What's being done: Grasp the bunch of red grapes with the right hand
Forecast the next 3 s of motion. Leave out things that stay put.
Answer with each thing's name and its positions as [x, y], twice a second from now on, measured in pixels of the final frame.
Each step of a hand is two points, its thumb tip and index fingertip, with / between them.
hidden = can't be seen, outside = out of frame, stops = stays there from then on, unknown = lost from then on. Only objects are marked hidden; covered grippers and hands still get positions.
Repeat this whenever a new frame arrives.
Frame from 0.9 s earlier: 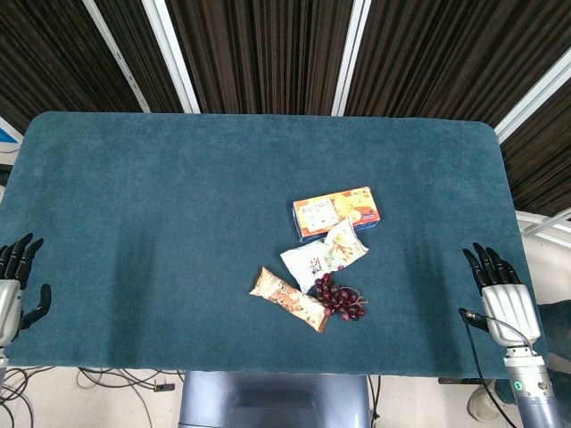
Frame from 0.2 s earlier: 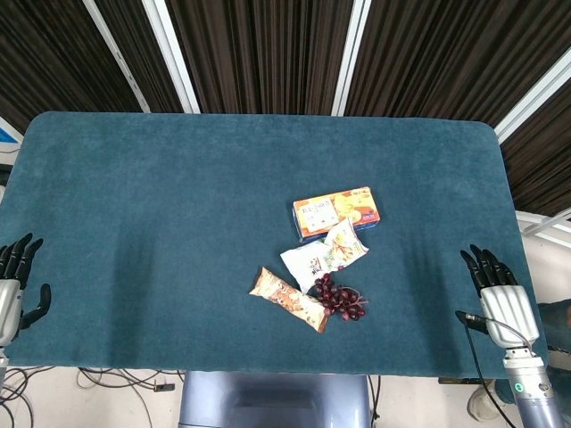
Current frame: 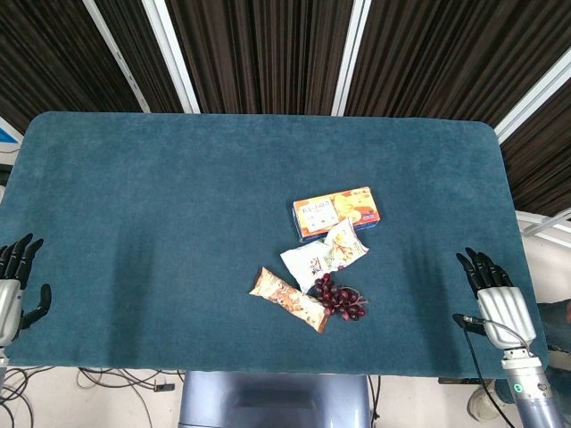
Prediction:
right robot hand: [453, 317]/[457, 254] [418, 334]/[412, 269] [374, 319]/[369, 255] [347, 319]/[342, 267] [333, 315]/[326, 277] [330, 313]/[317, 284] [338, 313]/[325, 283]

